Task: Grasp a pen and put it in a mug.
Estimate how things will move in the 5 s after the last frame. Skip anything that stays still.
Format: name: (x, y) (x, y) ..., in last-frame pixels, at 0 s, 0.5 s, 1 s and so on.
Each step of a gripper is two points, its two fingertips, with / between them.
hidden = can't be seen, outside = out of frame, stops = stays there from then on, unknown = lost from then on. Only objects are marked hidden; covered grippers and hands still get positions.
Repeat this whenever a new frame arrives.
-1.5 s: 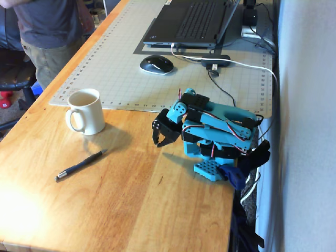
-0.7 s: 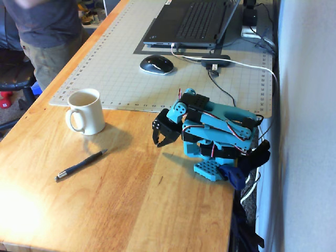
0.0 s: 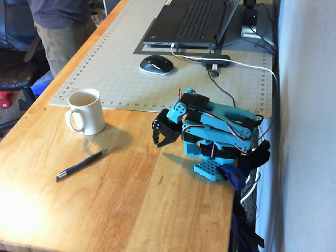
dark blue pen: (81, 165) (81, 165) (81, 165) (81, 165) (81, 165) (81, 165) (81, 165) (82, 169) (82, 169) (80, 145) (70, 109)
black robot gripper: (156, 144)/(158, 146) (139, 140)/(141, 144) (121, 136)/(124, 142) (101, 138)/(104, 147) (78, 150)/(79, 162) (72, 157)/(72, 171) (74, 159)/(74, 174) (71, 169)/(70, 174) (71, 169)/(70, 174) (68, 144)/(68, 150) (60, 103)/(58, 109)

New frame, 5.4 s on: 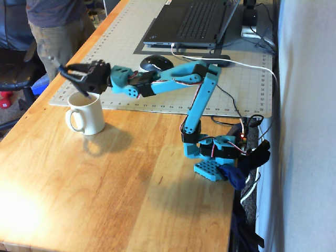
dark blue pen: (70, 78) (72, 69) (75, 75) (77, 80) (79, 86) (81, 97) (82, 104) stops
black robot gripper: (65, 67)/(61, 73) (68, 58)/(65, 62) (71, 61)/(66, 66) (74, 64)/(68, 69) (76, 67)/(70, 72) (76, 62)/(69, 69) (89, 70)/(86, 81) (116, 99)/(120, 110) (137, 124)/(143, 130) (144, 136)/(151, 141) (147, 143)/(154, 147)

